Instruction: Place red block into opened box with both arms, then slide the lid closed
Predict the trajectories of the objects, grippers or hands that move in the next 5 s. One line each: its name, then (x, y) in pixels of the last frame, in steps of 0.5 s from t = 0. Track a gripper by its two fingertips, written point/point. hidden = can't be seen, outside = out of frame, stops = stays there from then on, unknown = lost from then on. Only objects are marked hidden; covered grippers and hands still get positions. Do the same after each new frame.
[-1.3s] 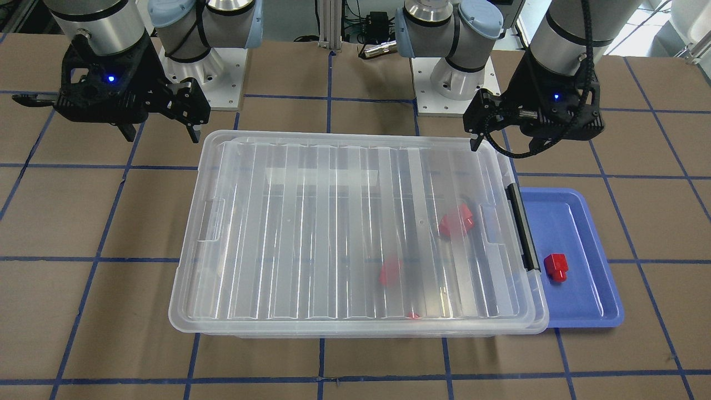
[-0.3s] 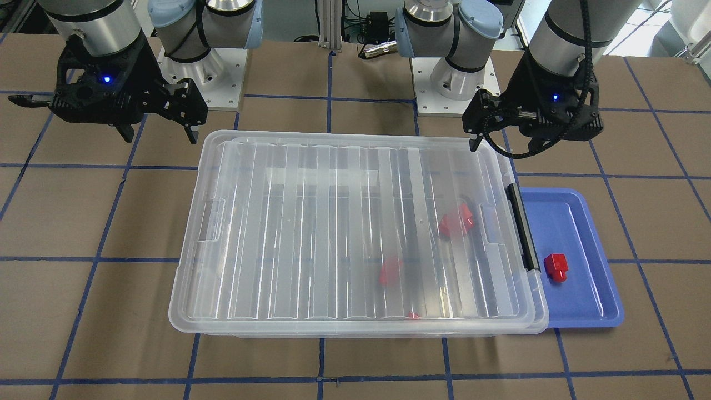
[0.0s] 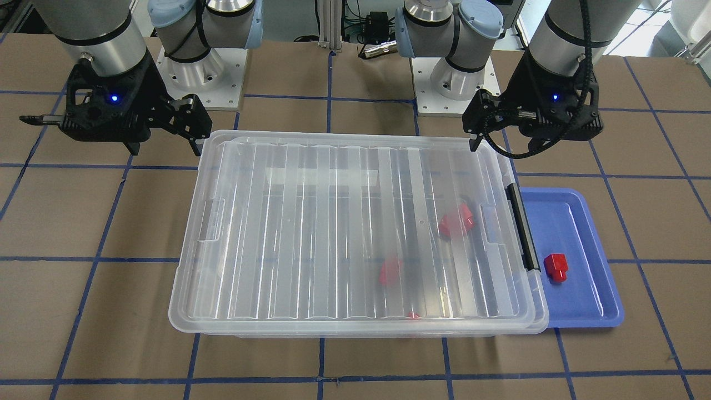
clear plastic lid: (357, 230) (350, 230) (344, 230) (335, 230) (303, 228) (280, 227) (263, 226) (251, 226) stops
robot's left gripper: (527, 152)/(473, 149) (527, 153)/(473, 149) (534, 151)/(479, 149) (542, 152)/(487, 151) (534, 155)/(479, 152) (535, 161)/(479, 158) (535, 169)/(478, 165) (548, 187)/(494, 185) (595, 239)/(548, 238) (613, 269)/(573, 264) (589, 270)/(552, 264)
robot's right gripper: (197, 150)/(140, 149) (208, 189)/(155, 188) (207, 210)/(157, 209) (185, 212)/(133, 211) (149, 210)/(95, 206) (127, 206)/(72, 201) (105, 202)/(50, 195) (99, 199)/(44, 191) (118, 171)/(60, 168) (182, 140)/(122, 142) (193, 139)/(134, 141)

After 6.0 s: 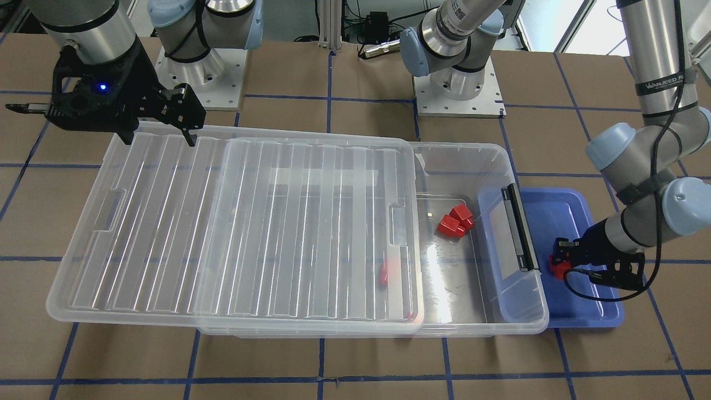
red block: (557, 267) (553, 243) (549, 220) (520, 226) (490, 234) (469, 241) (465, 247) (461, 252) (456, 256) (452, 260) (452, 260)
robot's left gripper: (568, 264)/(553, 261) (595, 245)/(579, 242) (566, 216)/(547, 214) (500, 209)/(482, 208) (486, 225)/(468, 224) (474, 237)/(458, 236) (469, 242)/(454, 241) (466, 247)/(451, 246) (463, 253)/(448, 252) (474, 257)/(444, 258) (487, 248)/(443, 249)
robot's right gripper: (191, 141)/(133, 139) (191, 141)/(133, 139) (191, 141)/(133, 139) (191, 141)/(133, 139) (190, 142)/(133, 140) (190, 142)/(132, 140) (186, 144)/(128, 141) (186, 143)/(128, 141) (185, 142)/(127, 140) (184, 143)/(126, 141) (150, 149)/(92, 145)

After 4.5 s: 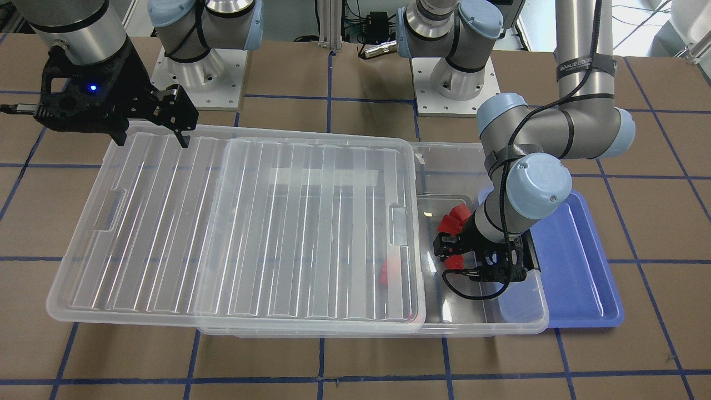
clear plastic lid: (251, 226) (251, 226) (251, 226) (251, 226) (251, 226) (251, 226) (279, 227) (316, 229) (339, 230) (346, 230) (353, 230)
robot's left gripper: (474, 257)/(444, 258) (487, 248)/(443, 249) (504, 212)/(454, 213) (529, 161)/(473, 160) (519, 153)/(464, 152) stops
robot's right gripper: (184, 143)/(126, 141) (150, 149)/(92, 145) (55, 149)/outside (17, 157)/outside (47, 166)/outside (78, 178)/(29, 182) (110, 186)/(62, 188) (150, 191)/(102, 192) (190, 194)/(142, 196) (187, 191)/(136, 193) (191, 149)/(131, 153)

